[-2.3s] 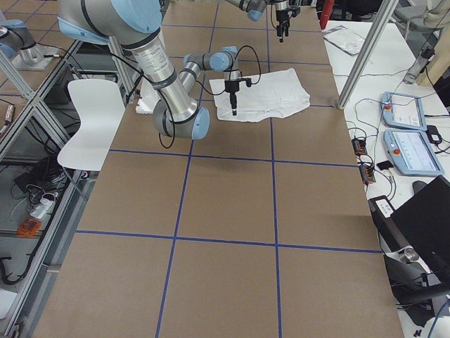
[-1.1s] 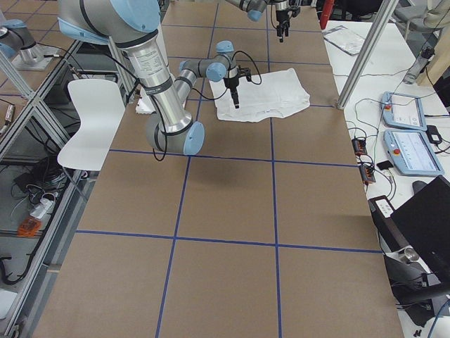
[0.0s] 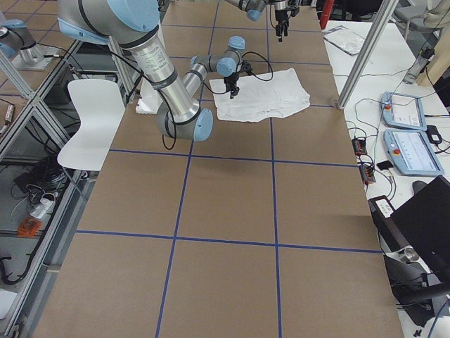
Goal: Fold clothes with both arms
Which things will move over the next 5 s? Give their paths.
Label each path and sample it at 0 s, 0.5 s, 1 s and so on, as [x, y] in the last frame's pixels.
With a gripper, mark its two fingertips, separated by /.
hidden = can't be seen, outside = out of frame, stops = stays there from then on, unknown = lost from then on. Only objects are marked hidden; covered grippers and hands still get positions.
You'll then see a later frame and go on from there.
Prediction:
robot's right gripper: [227, 92]/[232, 99] [227, 97]/[230, 100] [229, 97]/[232, 100] [229, 96]/[232, 100] [228, 98]/[231, 101] [229, 100]/[229, 100] [226, 105]/[226, 105] [225, 110]/[226, 111] [235, 102]/[240, 109] [255, 92]/[259, 102] [265, 91]/[267, 101]

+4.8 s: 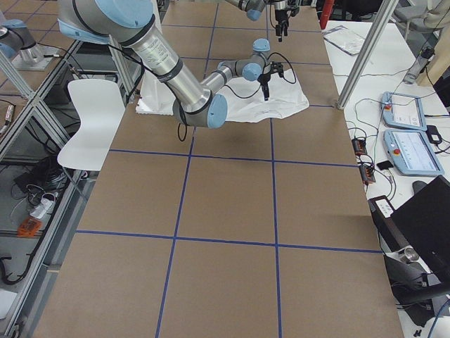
robot's left gripper: [286, 38]/[280, 43] [286, 37]/[280, 43] [286, 37]/[280, 43] [286, 37]/[280, 43] [286, 37]/[280, 43] [286, 37]/[280, 43] [286, 37]/[280, 43] [274, 41]/[271, 45] [249, 55]/[248, 58] [229, 69]/[229, 73] [220, 76]/[220, 81]
robot's right gripper: [263, 90]/[266, 100] [267, 95]/[268, 100] [268, 97]/[269, 97] [270, 97]/[270, 97] [275, 103]/[275, 103] [276, 108]/[276, 108] [279, 104]/[280, 110] [274, 103]/[276, 116] [261, 112]/[261, 126] [254, 112]/[253, 126] [253, 112]/[252, 126]

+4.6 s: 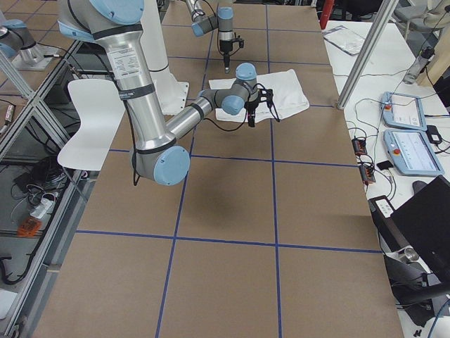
robot's left gripper: [228, 70]/[228, 74] [219, 76]/[220, 81] [217, 80]/[218, 85] [217, 82]/[217, 87] [216, 82]/[217, 87] [215, 83]/[216, 87] [215, 83]/[215, 87] [215, 85]/[215, 85] stops
robot's right gripper: [254, 112]/[253, 126] [253, 112]/[252, 126] [253, 112]/[252, 126] [253, 111]/[252, 126] [252, 112]/[252, 126] [252, 112]/[252, 126] [252, 111]/[252, 126] [251, 110]/[249, 124] [238, 104]/[232, 118] [227, 107]/[218, 119] [224, 110]/[214, 121]

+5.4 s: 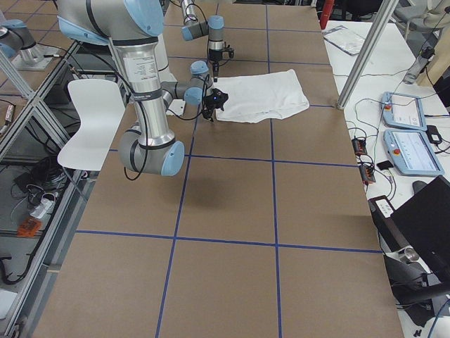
white shirt: [260, 96] [260, 96] [260, 96] [261, 96] [259, 95] [253, 96] [246, 96] [240, 97] [245, 98] [250, 100] [253, 100]
robot's left gripper: [216, 83]/[216, 83] [216, 83]/[216, 83] [216, 83]/[216, 83] [216, 83]/[216, 83] [214, 78]/[214, 78] [212, 69]/[212, 69] [207, 58]/[207, 58] [220, 58]/[220, 58] [241, 62]/[241, 62] [257, 72]/[257, 72] [265, 76]/[265, 76]
robot's right gripper: [223, 111]/[213, 121] [223, 113]/[216, 120] [224, 114]/[219, 120] [223, 116]/[223, 117] [222, 109]/[221, 110] [209, 97]/[209, 98] [199, 86]/[199, 86] [208, 85]/[208, 86] [235, 87]/[234, 88] [257, 92]/[257, 93] [269, 100]/[268, 101]

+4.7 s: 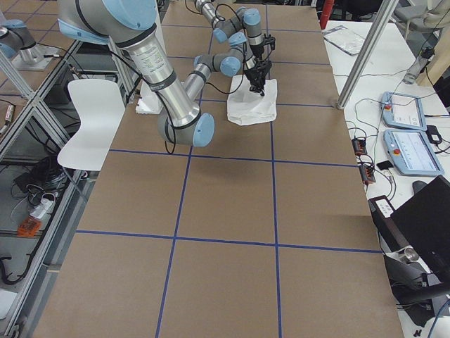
robot's left gripper: [261, 74]/[261, 74] [266, 77]/[266, 77] [270, 76]/[270, 76] [275, 71]/[274, 75] [272, 68]/[270, 75] [272, 67]/[268, 75] [277, 59]/[273, 65] [279, 56]/[275, 62] stops
robot's right gripper: [264, 95]/[263, 96] [270, 102]/[269, 102] [269, 102]/[269, 103] [273, 102]/[271, 106] [276, 98]/[269, 109] [277, 94]/[272, 106] [276, 95]/[272, 106] [274, 99]/[268, 109] [271, 101]/[263, 108] [270, 102]/[264, 108] [269, 106]/[269, 106]

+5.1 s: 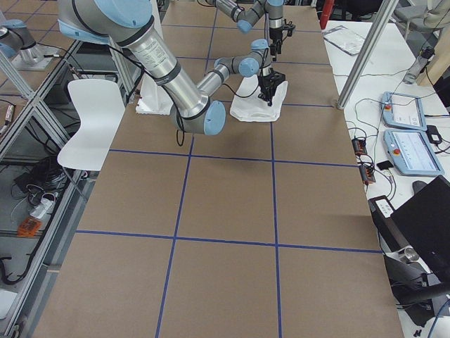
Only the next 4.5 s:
white shirt: [259, 99] [260, 100] [261, 100] [262, 101] [263, 101] [266, 102] [270, 102] stops
robot's left gripper: [279, 56]/[274, 62] [279, 56]/[274, 62] [279, 55]/[274, 62] [279, 55]/[274, 62] [278, 55]/[274, 62] [278, 55]/[274, 62] [278, 55]/[274, 62] [278, 55]/[273, 61] [280, 47]/[275, 54] [283, 22]/[276, 30]
robot's right gripper: [270, 106]/[270, 106] [278, 110]/[278, 110] [283, 108]/[280, 111] [283, 98]/[276, 107] [268, 95]/[263, 104] [262, 100]/[259, 109] [272, 106]/[270, 115] [288, 103]/[287, 112] [294, 100]/[295, 110] [288, 120]/[295, 133]

